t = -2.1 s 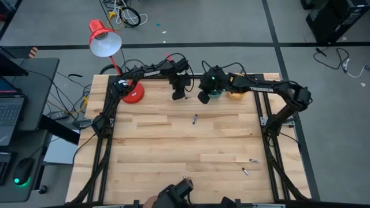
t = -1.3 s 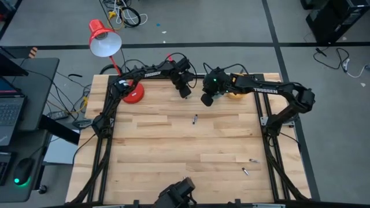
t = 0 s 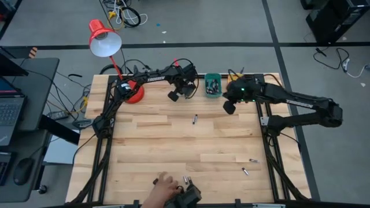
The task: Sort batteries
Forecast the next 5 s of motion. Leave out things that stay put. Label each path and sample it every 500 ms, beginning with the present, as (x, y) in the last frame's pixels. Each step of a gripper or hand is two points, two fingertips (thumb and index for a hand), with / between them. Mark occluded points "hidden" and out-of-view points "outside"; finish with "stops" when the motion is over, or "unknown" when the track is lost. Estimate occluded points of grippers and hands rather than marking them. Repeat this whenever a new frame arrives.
hand on the left: (180, 191)/(166, 172) (181, 186)/(169, 171) (171, 191)/(165, 183) outside outside outside outside outside outside outside outside
robot's left gripper: (184, 92)/(184, 92) (188, 95)/(187, 95) (191, 93)/(191, 93) (182, 99)/(182, 99) (171, 117)/(170, 117) (170, 132)/(170, 132) (174, 152)/(174, 152) (177, 165)/(177, 165) (179, 162)/(179, 163) (180, 168)/(180, 168) (180, 168)/(180, 168)
robot's right gripper: (223, 96)/(223, 95) (228, 95)/(229, 95) (228, 95)/(228, 94) (211, 109)/(211, 108) (201, 129)/(201, 125) (200, 150)/(199, 140) (200, 164)/(197, 150) (196, 180)/(191, 164) (197, 189)/(190, 174) (193, 188)/(188, 174) (192, 186)/(188, 175)

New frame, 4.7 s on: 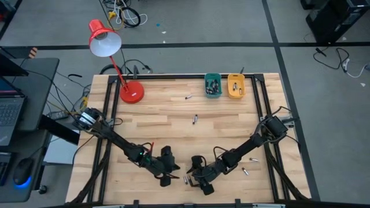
robot's left gripper: (180, 168)/(180, 168) (180, 168)/(180, 168) (180, 168)/(180, 168) (180, 169)/(180, 169) (180, 169)/(180, 169) (180, 169)/(180, 169) (181, 165)/(181, 165) (183, 159)/(183, 159) (189, 142)/(189, 143) (181, 137)/(181, 137) (182, 138)/(182, 139)
robot's right gripper: (192, 187)/(188, 175) (192, 186)/(188, 175) (192, 184)/(189, 176) (193, 185)/(190, 177) (195, 183)/(192, 175) (198, 177)/(196, 168) (203, 163)/(202, 155) (210, 131)/(212, 123) (208, 91)/(214, 85) (210, 87)/(217, 81) (198, 92)/(204, 84)

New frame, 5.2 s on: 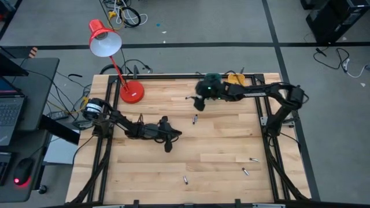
robot's left gripper: (182, 133)/(182, 134) (174, 134)/(174, 135) (173, 134)/(173, 135) (173, 134)/(173, 135) (173, 134)/(173, 135) (173, 132)/(174, 133) (174, 131)/(174, 132) (174, 131)/(174, 132) (174, 131)/(174, 132) (176, 131)/(176, 131) (177, 129)/(178, 130)
robot's right gripper: (191, 97)/(196, 88) (188, 100)/(188, 92) (189, 99)/(188, 94) (190, 99)/(189, 95) (194, 98)/(194, 97) (212, 78)/(212, 78) (234, 77)/(234, 77) (235, 86)/(238, 85) (231, 87)/(236, 85) (224, 89)/(228, 86) (203, 106)/(204, 101)

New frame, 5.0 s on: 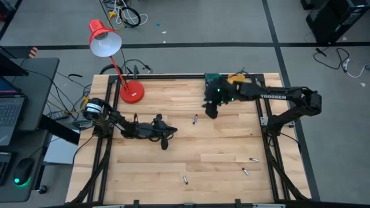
silver battery: (196, 118) (196, 118) (196, 118) (196, 118) (196, 118) (196, 118) (199, 117) (205, 116) hidden hidden (231, 86)
robot's left gripper: (177, 129)/(178, 130) (176, 123)/(177, 124) (178, 121)/(178, 122) (176, 123)/(177, 124) (176, 123)/(177, 124) (177, 123)/(177, 124) (177, 123)/(177, 124) (176, 123)/(177, 123) (176, 128)/(177, 129) (176, 132)/(177, 132) (175, 132)/(175, 133)
robot's right gripper: (203, 106)/(204, 101) (198, 125)/(198, 119) (194, 125)/(195, 119) (195, 126)/(196, 113) (195, 123)/(196, 112) (195, 124)/(196, 115) (198, 123)/(198, 117) (213, 109)/(215, 103) (230, 87)/(236, 83) (233, 85)/(241, 81) (206, 107)/(211, 98)

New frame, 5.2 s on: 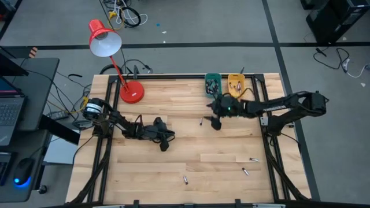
slim grey battery: (201, 121) (205, 122) (208, 123) (212, 124) (216, 124) (221, 124) (224, 125) hidden hidden hidden hidden
robot's left gripper: (175, 133)/(175, 134) (175, 134)/(175, 135) (175, 134)/(175, 135) (175, 135)/(175, 136) (176, 132)/(176, 133) (177, 132)/(177, 132) (177, 131)/(177, 132) (177, 131)/(177, 132) (177, 132)/(177, 133) (177, 135)/(178, 136) (182, 144)/(182, 149)
robot's right gripper: (204, 116)/(207, 106) (202, 127)/(204, 116) (205, 129)/(206, 119) (208, 131)/(210, 120) (222, 130)/(224, 118) (220, 132)/(221, 120) (225, 130)/(225, 125) (226, 120)/(227, 113) (232, 91)/(236, 86) (234, 85)/(241, 79) (217, 107)/(221, 99)

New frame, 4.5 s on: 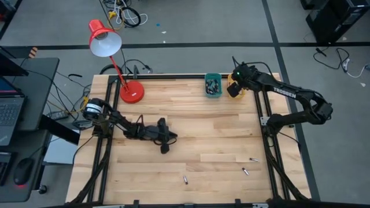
silver battery: (186, 180) (186, 180) (186, 180) (186, 180) (187, 180) (194, 163) (200, 150) (202, 146) (202, 144) hidden hidden
robot's left gripper: (177, 135)/(178, 136) (182, 144)/(182, 149) (182, 164)/(179, 170) (186, 172)/(183, 178) (187, 176)/(184, 181) (192, 162)/(192, 163) (198, 144)/(198, 145) (200, 145)/(200, 146) (200, 144)/(200, 145) (199, 132)/(200, 135) (192, 116)/(194, 120)
robot's right gripper: (234, 85)/(241, 79) (217, 107)/(221, 99) (207, 145)/(206, 135) (211, 161)/(209, 150) (208, 169)/(208, 159) (206, 169)/(206, 160) (206, 153)/(207, 146) (203, 151)/(203, 145) (203, 146)/(203, 146) (203, 135)/(204, 135) (225, 99)/(226, 99)

